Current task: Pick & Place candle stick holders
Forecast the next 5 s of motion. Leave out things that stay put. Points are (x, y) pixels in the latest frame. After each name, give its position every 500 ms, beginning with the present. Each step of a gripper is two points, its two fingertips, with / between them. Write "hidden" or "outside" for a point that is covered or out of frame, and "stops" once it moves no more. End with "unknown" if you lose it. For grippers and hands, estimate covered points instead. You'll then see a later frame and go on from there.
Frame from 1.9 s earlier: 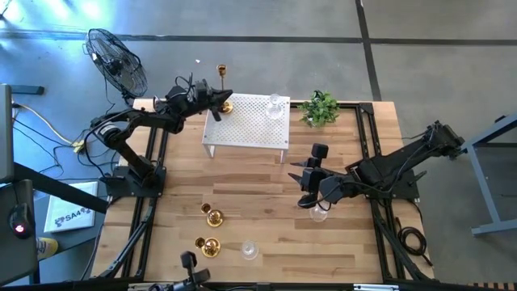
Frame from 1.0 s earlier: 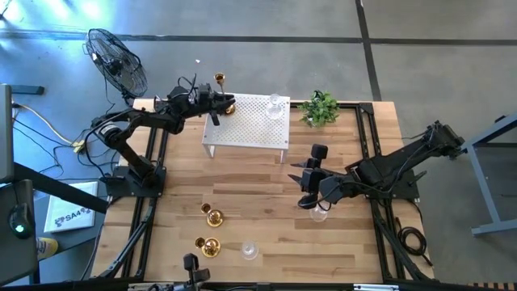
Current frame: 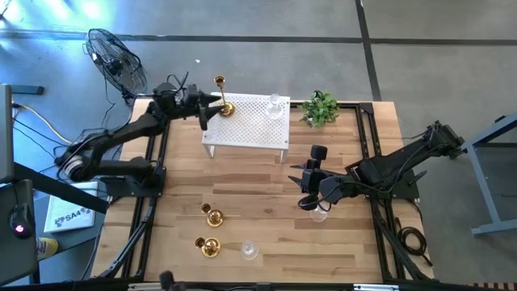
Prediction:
robot's left gripper: (220, 98)/(223, 106) (212, 106)/(214, 115) (214, 135)/(210, 145) (203, 177)/(192, 185) (199, 186)/(190, 196) (196, 191)/(188, 202) stops
robot's right gripper: (288, 176)/(290, 168) (288, 176)/(290, 168) (288, 180)/(289, 171) (288, 186)/(289, 177) (290, 188)/(291, 179) (303, 198)/(304, 190) (302, 207)/(303, 199) (302, 210)/(303, 197) (311, 212)/(317, 194) (312, 210)/(321, 196) (315, 209)/(327, 198)

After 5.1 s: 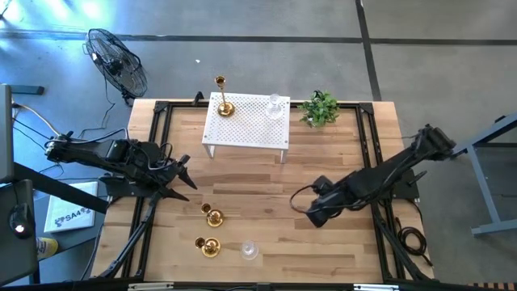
robot's right gripper: (315, 214)/(328, 202) (317, 216)/(330, 205) (316, 213)/(328, 202) (317, 214)/(328, 203) (315, 217)/(325, 207) (318, 216)/(324, 209) (318, 215)/(323, 209) (316, 215)/(320, 208) (312, 213)/(318, 206) (311, 212)/(315, 206) (303, 207)/(307, 199)

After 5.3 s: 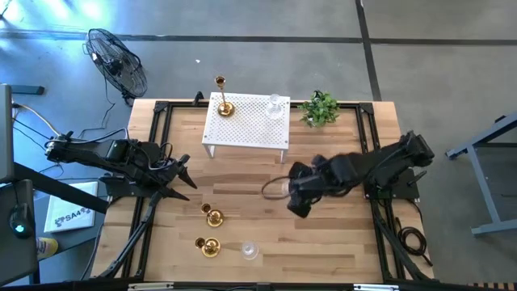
clear glass candle holder: (291, 188) (279, 150) (275, 130) (277, 123) (276, 123) (275, 124) stops
robot's left gripper: (197, 189)/(189, 200) (197, 189)/(189, 200) (196, 188)/(189, 199) (197, 187)/(190, 198) (197, 187)/(190, 198) (197, 187)/(190, 198) (196, 188)/(190, 199) (196, 188)/(190, 199) (196, 187)/(190, 198) (191, 196)/(184, 205) (196, 199)/(189, 209)
robot's right gripper: (296, 191)/(301, 183) (286, 152)/(291, 144) (279, 133)/(284, 126) (280, 125)/(285, 119) (279, 126)/(284, 120) (276, 126)/(281, 120) (275, 127)/(281, 121) (274, 127)/(278, 121) (276, 124)/(280, 118) (290, 120)/(296, 114) (292, 143)/(296, 135)

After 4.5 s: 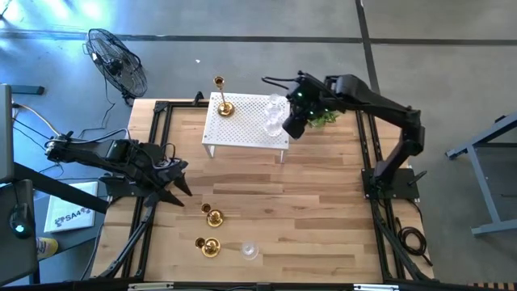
brass candlestick: (212, 215) (212, 215) (212, 215) (212, 215) (212, 215) (212, 214) (212, 213) (211, 212) (211, 209) (210, 200) (205, 180)
robot's left gripper: (191, 196)/(184, 205) (196, 199)/(189, 209) (198, 211)/(192, 223) (204, 215)/(199, 227) (208, 207)/(206, 219) (212, 207)/(211, 219) (213, 203)/(213, 216) (214, 206)/(214, 210) (214, 205)/(214, 206) (212, 199)/(212, 200) (205, 181)/(205, 182)
robot's right gripper: (290, 120)/(296, 114) (292, 143)/(296, 135) (294, 168)/(297, 159) (297, 183)/(301, 173) (295, 195)/(299, 184) stops

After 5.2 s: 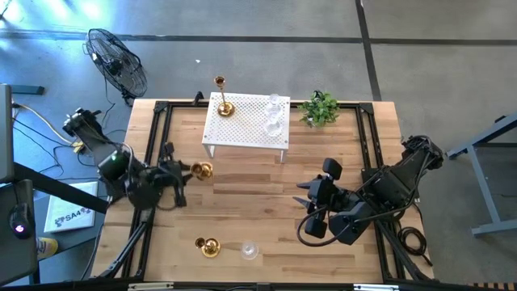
brass candlestick: (202, 170) (205, 146) (215, 122) (222, 119) (230, 116) (236, 113) (234, 111) (233, 110) stops
robot's left gripper: (203, 167)/(203, 168) (204, 139)/(204, 139) (214, 114)/(214, 114) (232, 100)/(232, 100) (237, 100)/(237, 100) (236, 103)/(236, 104) (235, 102)/(235, 102) (234, 99)/(234, 99) (233, 97)/(234, 98) (233, 98)/(234, 100) (232, 102)/(233, 104)
robot's right gripper: (295, 197)/(298, 187) (295, 197)/(298, 187) (294, 196)/(297, 186) (293, 190)/(296, 180) (290, 183)/(294, 173) (290, 183)/(294, 173) (290, 183)/(294, 174) (289, 186)/(292, 176) stops

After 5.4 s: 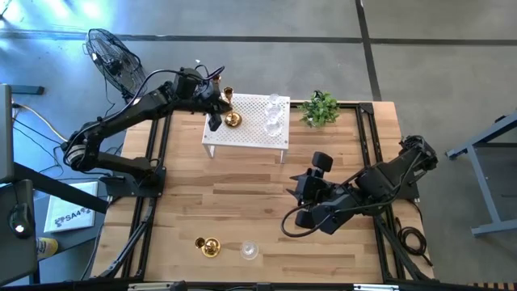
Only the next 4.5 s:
robot's left gripper: (230, 105)/(231, 108) (230, 107)/(231, 109) (228, 110)/(228, 112) (206, 136)/(207, 139) (189, 166)/(188, 169) (193, 192)/(192, 195) (197, 202)/(196, 205) (198, 199)/(197, 202) (202, 196)/(201, 199) (203, 197)/(202, 200)
robot's right gripper: (288, 189)/(291, 179) (288, 190)/(291, 180) (288, 190)/(291, 180) (288, 191)/(291, 181) (286, 212)/(288, 202) (271, 247)/(271, 237) (264, 259)/(265, 249) (263, 256)/(264, 246) (266, 267)/(267, 248) (252, 264)/(251, 245)

